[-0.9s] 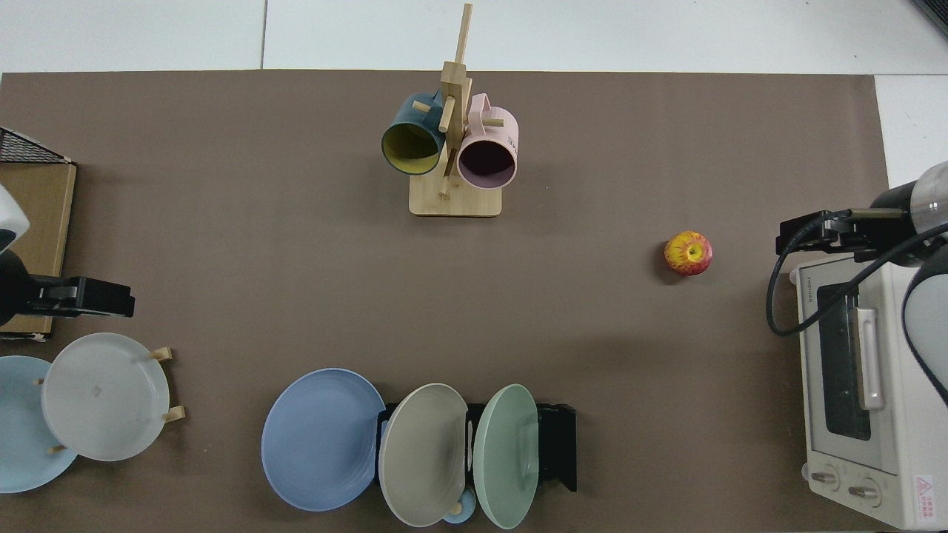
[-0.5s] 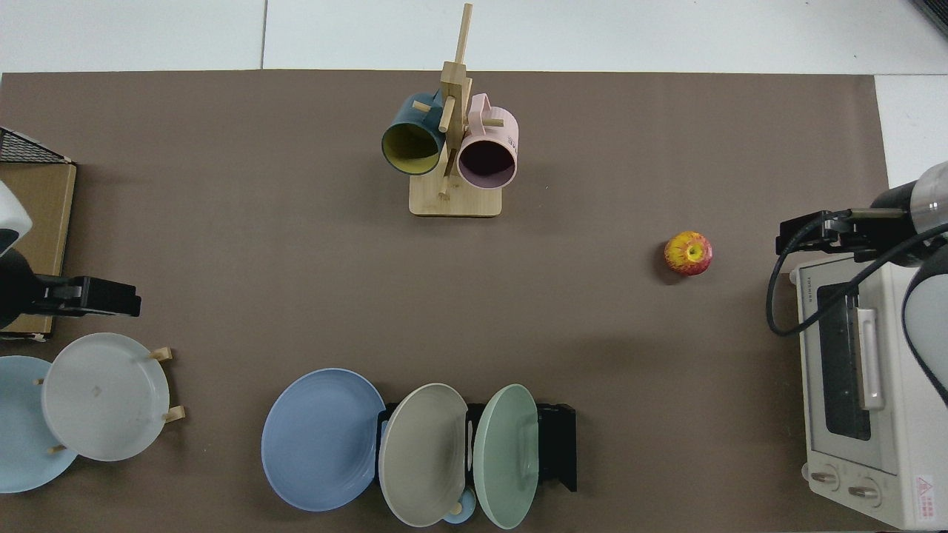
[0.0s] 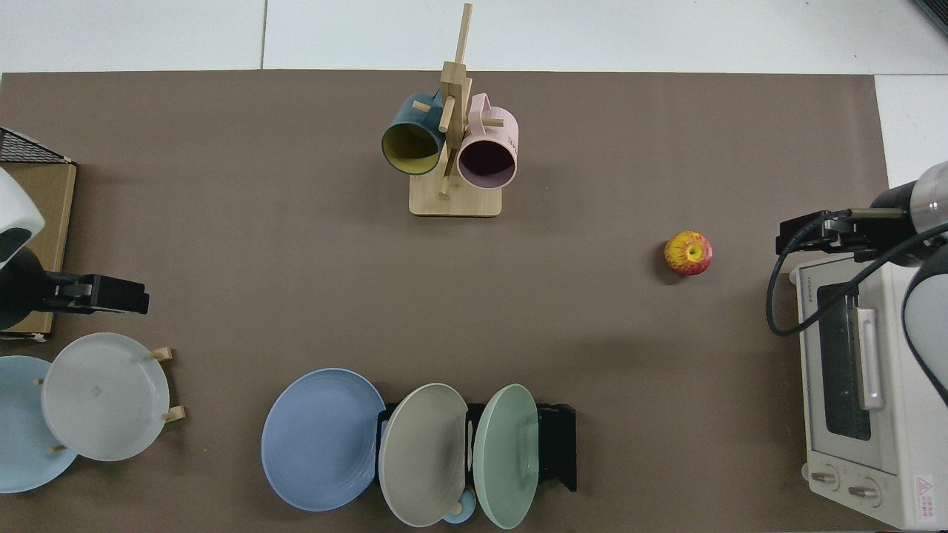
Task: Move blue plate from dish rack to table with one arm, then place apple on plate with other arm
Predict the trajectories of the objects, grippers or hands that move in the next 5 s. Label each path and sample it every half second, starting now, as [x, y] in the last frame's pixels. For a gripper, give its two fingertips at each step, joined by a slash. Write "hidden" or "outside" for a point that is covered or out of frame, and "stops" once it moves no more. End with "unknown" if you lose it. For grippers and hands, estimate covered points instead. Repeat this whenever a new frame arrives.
blue plate: [323, 440] [323, 440] [323, 440] [323, 440] [323, 440] [323, 440] [324, 441] [318, 433] [297, 382] [349, 294] [443, 278]
robot's left gripper: [142, 305]/[61, 304] [153, 306]/[72, 304] [165, 306]/[85, 303] [258, 358]/[180, 350] [301, 424]/[230, 418] [308, 429]/[243, 422] [290, 426]/[262, 423] [267, 418]/[262, 417] [245, 384]/[239, 384] [286, 290]/[282, 291] [395, 286]/[391, 288]
robot's right gripper: [860, 254]/[785, 248] [860, 254]/[785, 248] [860, 254]/[785, 248] [860, 254]/[785, 248] [860, 254]/[785, 248] [860, 254]/[785, 248] [860, 254]/[785, 248] [858, 254]/[783, 248] [789, 230]/[721, 227] [726, 219]/[670, 218] [717, 243]/[664, 241]

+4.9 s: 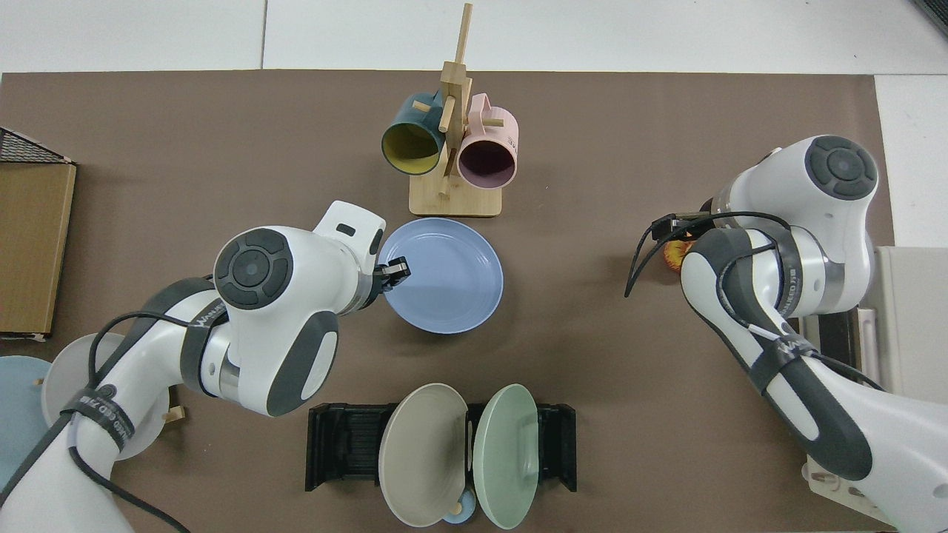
blue plate: [441, 275] [454, 291] [456, 300] stops
red-yellow apple: [687, 253] [687, 253] [687, 253] [680, 246] [624, 251] [515, 285] [459, 303] [449, 305] stops
robot's left gripper: [386, 285]/[383, 287] [411, 303]/[408, 305] [415, 298]/[381, 310] [350, 284]/[291, 301] [202, 287]/[128, 295] [142, 314]/[62, 315] [152, 309]/[73, 312] stops
robot's right gripper: [718, 239]/[664, 238] [714, 251]/[663, 251] [702, 257]/[665, 257] [705, 247]/[666, 248] [648, 245]/[607, 249] [530, 285]/[489, 283] [473, 304]/[433, 301] [479, 309]/[431, 303] [480, 274]/[423, 266] [621, 194]/[564, 192] [769, 163]/[709, 171]

